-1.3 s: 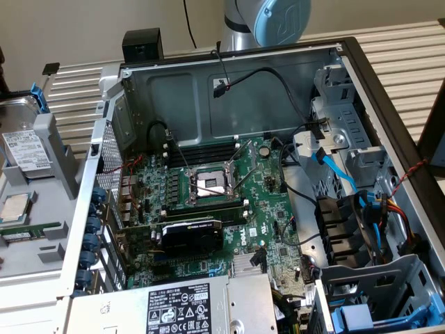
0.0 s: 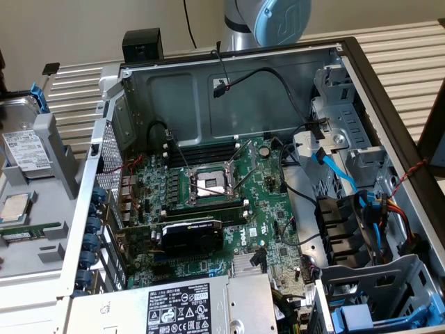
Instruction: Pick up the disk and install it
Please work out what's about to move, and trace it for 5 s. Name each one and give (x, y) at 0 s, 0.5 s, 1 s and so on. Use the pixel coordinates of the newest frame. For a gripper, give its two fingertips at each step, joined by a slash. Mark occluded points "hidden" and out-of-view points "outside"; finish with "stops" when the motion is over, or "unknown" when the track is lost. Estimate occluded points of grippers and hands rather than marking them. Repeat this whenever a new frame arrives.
black robot gripper: (1, 129)/(8, 106) (1, 130)/(9, 107) (1, 131)/(9, 108) (1, 132)/(9, 110) (1, 132)/(9, 111) (1, 133)/(9, 111) (1, 133)/(9, 112) (1, 134)/(9, 113) (2, 133)/(8, 117) (3, 132)/(7, 122) (3, 132)/(7, 122)

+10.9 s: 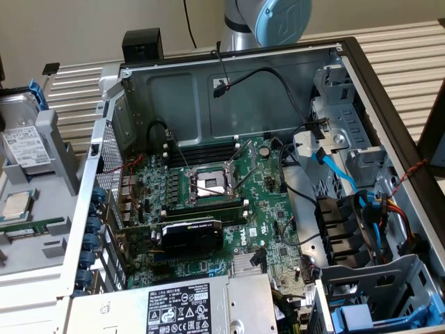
hard disk in blue caddy: (23, 134) (22, 131) (21, 128) (19, 124) (18, 119) (16, 115) (15, 111) (12, 102) (9, 92) (7, 82) (6, 72)

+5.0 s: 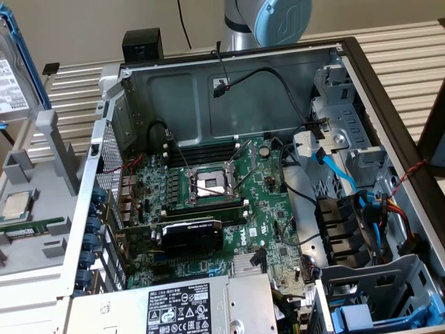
hard disk in blue caddy: (6, 72) (6, 63) (7, 54) (8, 45) (10, 37) (14, 28) (19, 20) (25, 14) (33, 9) (44, 6) (57, 4)

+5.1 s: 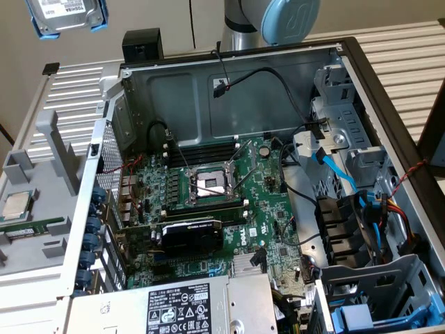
hard disk in blue caddy: (59, 3) (74, 2) (89, 2) (104, 2) (118, 1) (129, 1) (137, 1) (144, 1) (150, 2) (156, 2) (162, 2)

